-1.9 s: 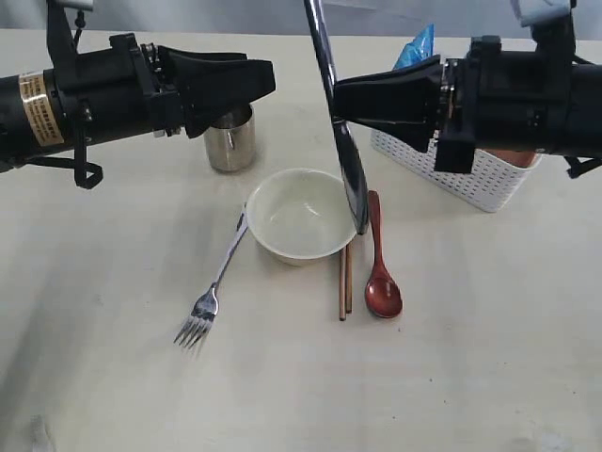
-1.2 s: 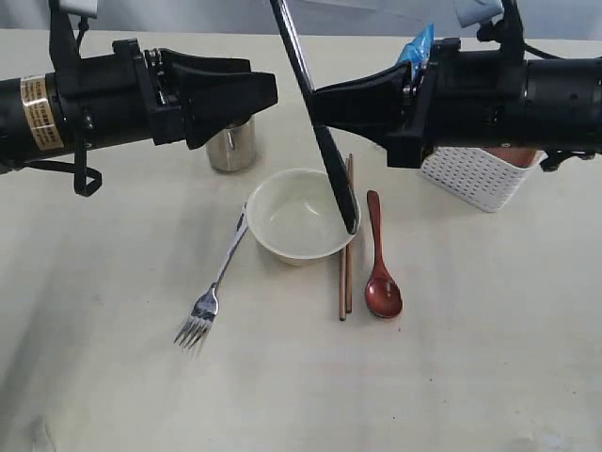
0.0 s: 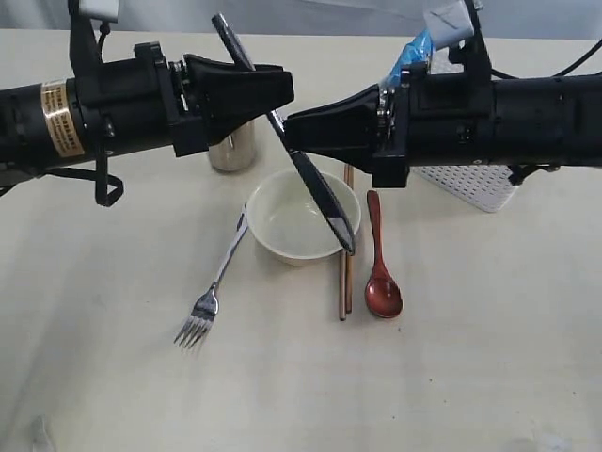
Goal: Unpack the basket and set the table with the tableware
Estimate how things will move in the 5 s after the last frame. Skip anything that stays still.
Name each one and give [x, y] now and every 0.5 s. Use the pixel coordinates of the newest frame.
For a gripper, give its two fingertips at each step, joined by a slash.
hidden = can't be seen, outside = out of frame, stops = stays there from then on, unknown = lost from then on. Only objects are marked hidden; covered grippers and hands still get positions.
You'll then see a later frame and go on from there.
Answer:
steel table knife: [284, 136] [263, 135] [219, 154] [204, 179] [189, 204] [154, 222] [104, 236] [140, 242] [166, 244] [153, 257] [159, 259]
robot's left gripper: [210, 31]/[218, 33] [216, 36]/[217, 36] [152, 72]/[153, 72] [131, 122]/[132, 121] [142, 145]/[144, 144] [102, 72]/[105, 72] [39, 145]/[42, 145] [137, 160]/[140, 160] [160, 163]/[162, 163] [120, 176]/[121, 175] [131, 190]/[132, 189]
robot's right gripper: [284, 133]/[286, 131] [281, 134]/[285, 129] [330, 47]/[347, 34] [369, 40]/[394, 38] [369, 57]/[393, 52] stops

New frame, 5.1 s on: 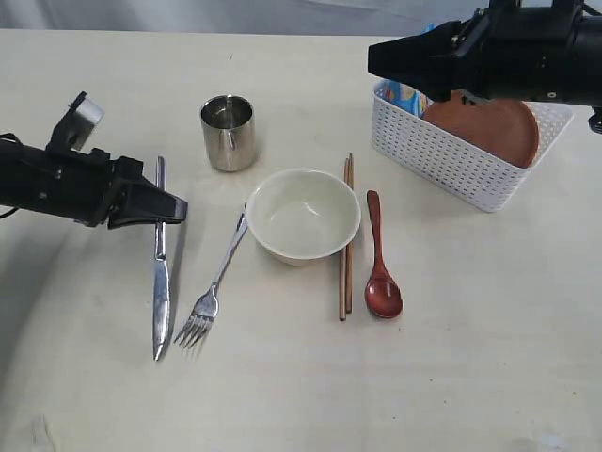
steel table knife: [161, 259] [179, 259] [198, 262] [204, 261] [191, 260] [186, 269] [184, 268] [186, 266] [190, 267] stops
steel fork: [215, 282] [220, 282] [229, 283] stops
robot's left gripper: [132, 188]/[134, 187] [157, 191]/[158, 190] [177, 186]/[178, 185] [177, 181]/[178, 180] [170, 186]/[172, 185] [164, 189]/[166, 188] [169, 198]/[170, 197] [157, 200]/[168, 192] [152, 195]/[166, 186] [148, 173]/[170, 180] [143, 187]/[165, 195]

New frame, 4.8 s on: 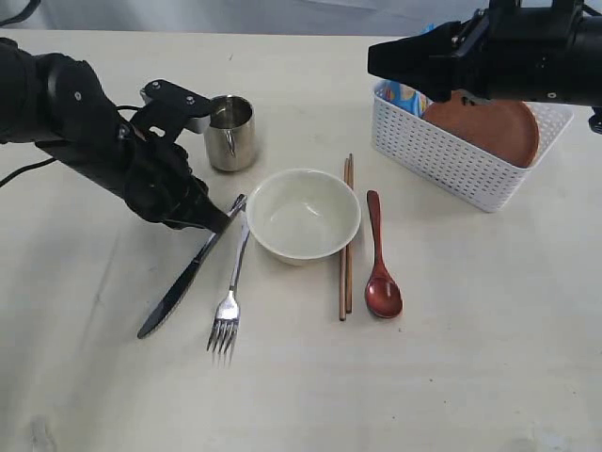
robot's left gripper: [141, 186]/[163, 194] [168, 195]/[181, 201] [180, 208]/[180, 208] [184, 201]/[184, 201] [185, 198]/[185, 198] [185, 196]/[185, 196] [183, 187]/[183, 187] [181, 183]/[181, 183] [182, 157]/[182, 157] [167, 92]/[167, 92] [76, 85]/[77, 85]

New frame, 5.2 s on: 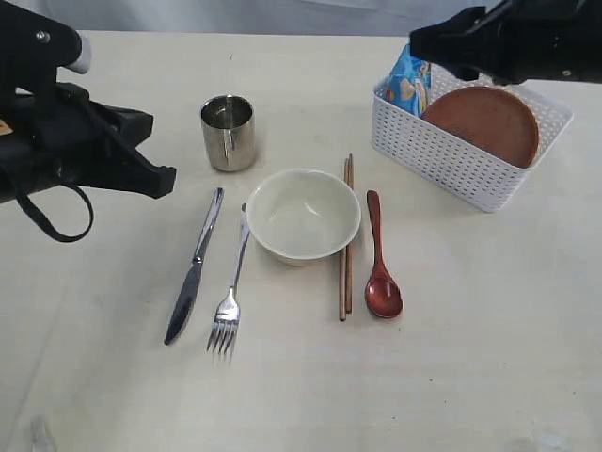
white perforated basket: [471, 131] [471, 131] [471, 131] [471, 131] [471, 131] [471, 131] [471, 131] [471, 131] [471, 131] [485, 130] [482, 129]
robot's left gripper: [83, 97]/[83, 97] outside [5, 84]/[5, 84] [133, 9]/[133, 9] [110, 94]/[110, 94] [85, 96]/[85, 96] [77, 92]/[77, 92] [80, 91]/[80, 92] [80, 91]/[80, 91] [83, 91]/[83, 91] [87, 90]/[87, 90]
robot's right gripper: [411, 43]/[442, 39] [453, 22]/[489, 16] [464, 20]/[501, 14] [466, 27]/[503, 20] [483, 56]/[521, 52] [454, 68]/[503, 65] [487, 80]/[538, 82] [502, 116]/[551, 116] [495, 128]/[542, 128] [495, 135]/[539, 135] [523, 104]/[531, 104]

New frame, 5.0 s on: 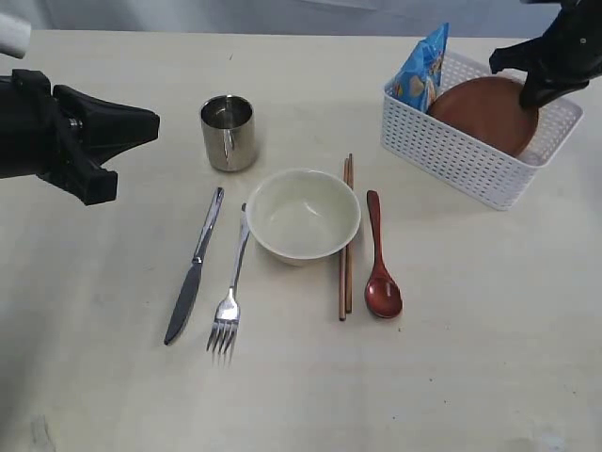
brown round plate: [482, 121] [497, 94] [500, 45] [386, 105] [383, 131] [383, 149] [395, 135] [404, 137] [408, 144] [409, 145] [408, 149]
blue chip bag: [420, 76] [420, 76] [420, 76] [420, 76] [421, 76] [424, 74] [437, 65] [451, 57] [456, 55] stops
white perforated basket: [482, 129] [482, 129] [482, 129] [482, 129] [482, 128] [484, 126] [490, 118] [499, 110] [505, 108] stops
white bowl: [303, 216] [303, 216] [303, 216] [303, 216] [307, 214] [308, 213] [294, 221] stops
robot's right gripper: [523, 104]/[531, 104] [546, 64]/[552, 64] [555, 10]/[562, 10] [442, 79]/[449, 80] [432, 135]/[438, 138] [439, 156]/[444, 160] [445, 142]/[450, 146] [453, 143]/[458, 147] [457, 155]/[462, 159] stops

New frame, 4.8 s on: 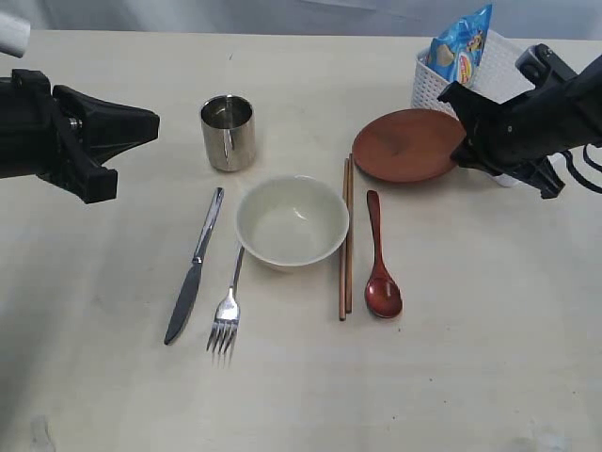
blue chip bag: [457, 55] [457, 55] [457, 55] [457, 55] [455, 55] [450, 42] [443, 44] [425, 97] [418, 123] [416, 133] [404, 146]
white perforated basket: [506, 107] [506, 107] [506, 107] [506, 107] [503, 105] [496, 99] [492, 97] stops
robot's right gripper: [458, 156]/[462, 160] [450, 148]/[471, 167] [448, 53]/[473, 69] outside [431, 29]/[469, 53] [451, 24]/[452, 24] [432, 25]/[432, 25] [407, 87]/[408, 86] [401, 112]/[401, 111] [392, 140]/[413, 115] [400, 80]/[432, 45]

